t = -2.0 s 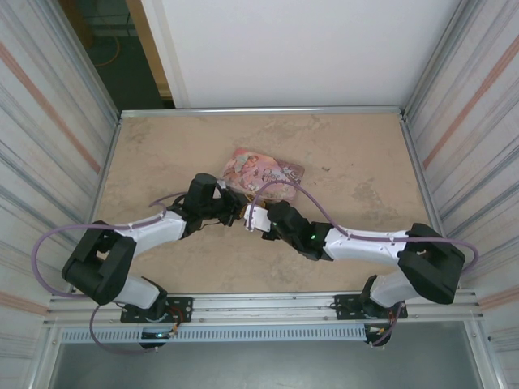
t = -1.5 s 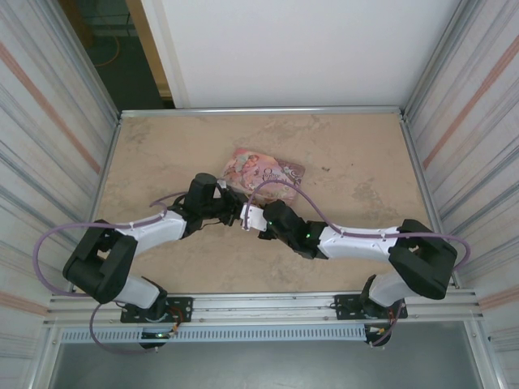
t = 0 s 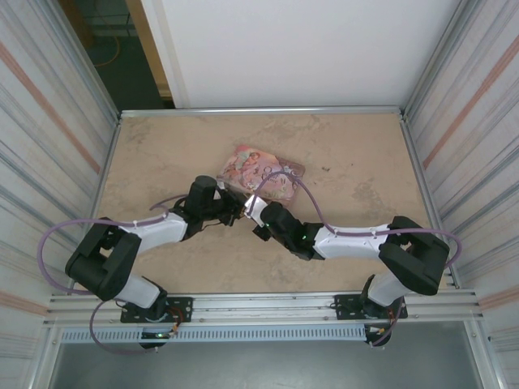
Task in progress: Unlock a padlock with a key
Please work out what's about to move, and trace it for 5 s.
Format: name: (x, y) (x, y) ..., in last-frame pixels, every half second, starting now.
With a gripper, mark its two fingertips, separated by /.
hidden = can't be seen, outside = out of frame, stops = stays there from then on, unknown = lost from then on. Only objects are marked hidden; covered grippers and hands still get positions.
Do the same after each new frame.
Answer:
pink illustrated tin box: (260, 176) (264, 182) (269, 183) (270, 185) (271, 187) stops
small blue padlock: hidden hidden (265, 217) (267, 217) (269, 218) (268, 219) (266, 220) (267, 220) (270, 220) (273, 220) (275, 220)
robot's left gripper: (252, 204)/(253, 202) (259, 216)/(260, 214) (266, 226)/(270, 218) (250, 214)/(258, 204) (219, 198)/(232, 189) (213, 192)/(227, 184) (226, 188)/(239, 183) (229, 192)/(241, 187) (232, 205)/(244, 200) stops
robot's right gripper: (256, 208)/(256, 207) (263, 219)/(263, 219) (272, 223)/(272, 223) (275, 223)/(275, 223) (278, 224)/(279, 224) (278, 226)/(280, 225) (281, 224)/(286, 223) (285, 212)/(289, 210) (285, 212)/(293, 210) (277, 226)/(286, 222) (270, 221)/(280, 218)

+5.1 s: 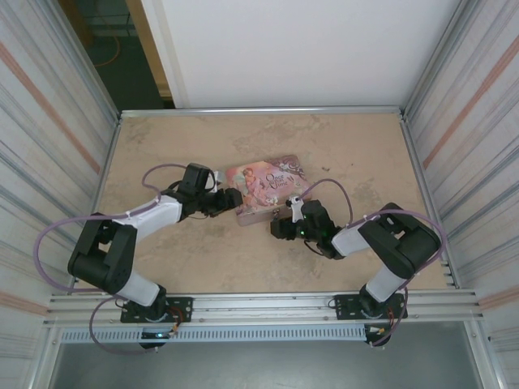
pink illustrated tin box: (268, 190) (268, 190) (268, 190) (267, 188) (265, 185) (261, 183) (259, 181) (258, 180) (257, 178) (255, 175) (255, 174)
small blue padlock: (275, 220) (275, 220) (276, 221) (278, 219) (278, 213) (279, 208) (280, 203) (284, 196) (290, 189) (297, 193) (299, 201)
small silver key: (272, 228) (272, 226) (274, 229) (276, 226) (275, 220) (275, 215) (275, 211) (279, 204) (286, 196) (294, 200) (296, 209)
robot's left gripper: (231, 206)/(243, 201) (230, 207)/(242, 201) (230, 207)/(242, 201) (232, 210)/(244, 205) (232, 209)/(244, 204) (232, 209)/(244, 204) (232, 209)/(244, 204) (231, 209)/(244, 204) (227, 207)/(239, 201) (219, 199)/(231, 193) (215, 194)/(229, 188)
robot's right gripper: (270, 220)/(279, 217) (274, 217)/(279, 216) (277, 218)/(279, 218) (281, 215)/(282, 215) (280, 210)/(281, 210) (280, 205)/(281, 206) (281, 200)/(282, 201) (287, 189)/(288, 189) (292, 185)/(293, 185) (300, 186)/(301, 187) (300, 200)/(301, 200)

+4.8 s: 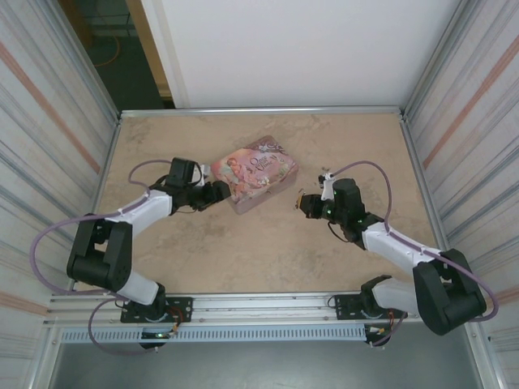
small blue padlock: (300, 199) (297, 204) (296, 205) (296, 206) (297, 207) (294, 207) (292, 215) (287, 226) (280, 238) (277, 246) (276, 251)
small silver key: (297, 207) (295, 212) (295, 213) (294, 213) (295, 216) (291, 216) (291, 224) (286, 236) (281, 248) (279, 255) (278, 259)
robot's left gripper: (218, 199)/(231, 193) (205, 190)/(220, 184) (181, 190)/(203, 187) (163, 184)/(192, 189) (166, 199)/(195, 211) (166, 198)/(195, 212) (167, 199)/(196, 213) (166, 200)/(195, 214) (167, 202)/(195, 216) stops
robot's right gripper: (301, 196)/(303, 196) (298, 201)/(300, 201) (298, 203)/(300, 202) (297, 202)/(299, 202) (298, 203)/(300, 203) (295, 203)/(296, 203) (292, 211)/(294, 211) (288, 224)/(290, 224) (280, 239)/(282, 239) (277, 246)/(279, 246) (277, 250)/(278, 250)

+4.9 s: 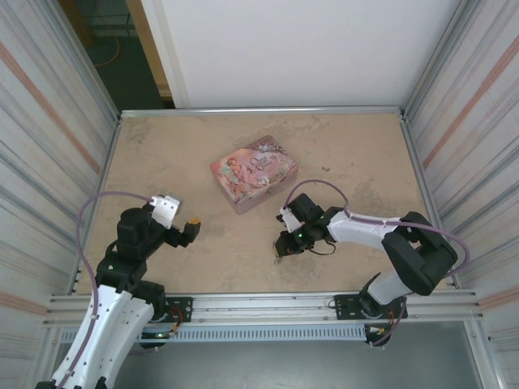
robot's left gripper: (168, 205)/(196, 218) (168, 205)/(196, 219) (168, 205)/(196, 219) (168, 205)/(196, 219) (168, 205)/(196, 219) (168, 205)/(196, 219) (168, 206)/(196, 219) (169, 207)/(197, 220) (159, 195)/(189, 201) (155, 193)/(185, 194) (157, 188)/(186, 190)
robot's right gripper: (277, 250)/(278, 249) (276, 250)/(278, 250) (276, 249)/(278, 249) (277, 248)/(281, 247) (278, 241)/(288, 238) (288, 222)/(302, 220) (312, 199)/(338, 199) (343, 187)/(371, 191) (353, 194)/(381, 199) (351, 184)/(378, 188) (348, 183)/(374, 186)

